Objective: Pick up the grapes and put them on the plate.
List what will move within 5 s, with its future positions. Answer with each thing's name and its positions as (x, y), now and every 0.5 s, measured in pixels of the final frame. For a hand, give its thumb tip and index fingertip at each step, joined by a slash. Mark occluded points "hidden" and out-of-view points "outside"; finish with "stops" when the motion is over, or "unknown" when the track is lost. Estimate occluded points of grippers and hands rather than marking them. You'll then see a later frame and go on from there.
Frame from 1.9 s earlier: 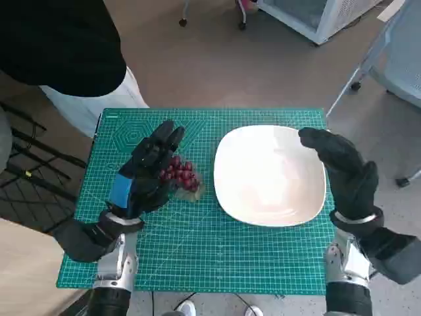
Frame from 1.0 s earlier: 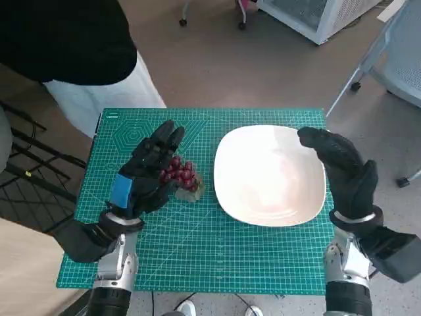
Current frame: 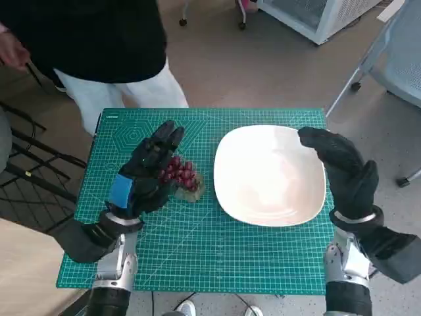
left black-gloved robot hand: (174, 182)/(182, 129) (178, 188)/(172, 123) (171, 192)/(171, 125) (172, 192)/(176, 129) (174, 192)/(181, 134) (177, 189)/(184, 140) (178, 188)/(185, 144) (178, 187)/(186, 144) (180, 184)/(188, 146) (180, 174)/(189, 151) (180, 173)/(188, 154)
human hand on the left: (28, 56)/(24, 69) (48, 41)/(53, 51) (50, 28)/(54, 40) (45, 27)/(51, 37) (41, 25)/(49, 34) (41, 40)/(42, 51) (41, 62)/(47, 71) (50, 71)/(54, 78) (55, 72)/(60, 79) (57, 75)/(62, 82) (57, 77)/(62, 83)
human hand on the right: outside (19, 50)/(27, 61) (68, 42)/(78, 54) (108, 44)/(117, 57) (148, 47)/(157, 60) (157, 30)/(164, 43) (158, 40)/(164, 51) (168, 52)/(170, 62) (179, 53)/(181, 63) stops

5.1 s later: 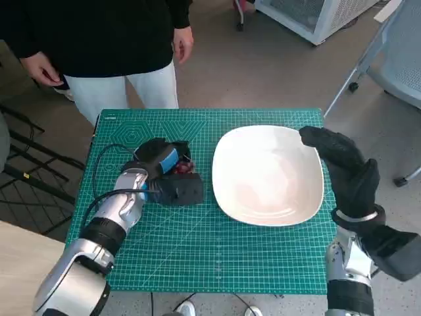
bunch of red grapes: (174, 172) (174, 171) (174, 164) (176, 155) (180, 146) (187, 145) (221, 151) (260, 156) (278, 159) (275, 160) (269, 173)
left black-gloved robot hand: (180, 172)/(188, 154) (180, 172)/(188, 154) (180, 165)/(188, 145) (180, 158)/(191, 137) (180, 153)/(195, 129) (185, 153)/(203, 128) (219, 159)/(239, 134) (259, 162)/(283, 139) (277, 164)/(302, 142) (273, 165)/(297, 144) (274, 172)/(300, 141)
right black-gloved robot hand: (372, 159)/(301, 132) (372, 159)/(301, 131) (374, 158)/(302, 130) (374, 158)/(303, 129) (374, 157)/(303, 129) (376, 158)/(304, 129) (383, 161)/(309, 130) (394, 168)/(318, 132) (402, 172)/(325, 133) (399, 172)/(323, 133) (397, 171)/(322, 133)

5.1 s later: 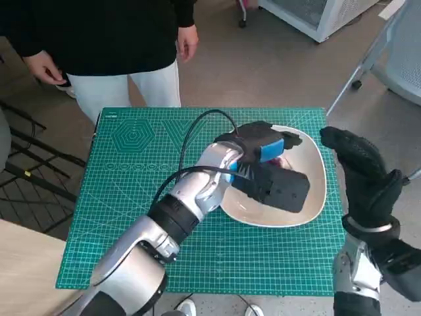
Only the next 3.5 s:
left black-gloved robot hand: (275, 174)/(301, 140) (275, 178)/(307, 130) (251, 163)/(264, 101) (212, 144)/(196, 73) (182, 152)/(160, 96) (172, 155)/(151, 104) (171, 157)/(150, 108) (170, 157)/(153, 111)
right black-gloved robot hand: (397, 171)/(322, 133) (394, 171)/(320, 133) (393, 169)/(318, 132) (390, 167)/(317, 131) (384, 164)/(312, 130) (380, 163)/(309, 131) (377, 163)/(306, 132) (376, 163)/(306, 132)
human hand on the left: (60, 76)/(65, 82) (59, 78)/(65, 83) (61, 77)/(66, 82) (61, 74)/(66, 79) (48, 63)/(53, 70) (29, 45)/(34, 52) outside outside
human hand on the right: (181, 53)/(184, 63) (180, 54)/(183, 63) (182, 53)/(185, 63) (178, 53)/(182, 64) (144, 60)/(151, 71) outside outside outside

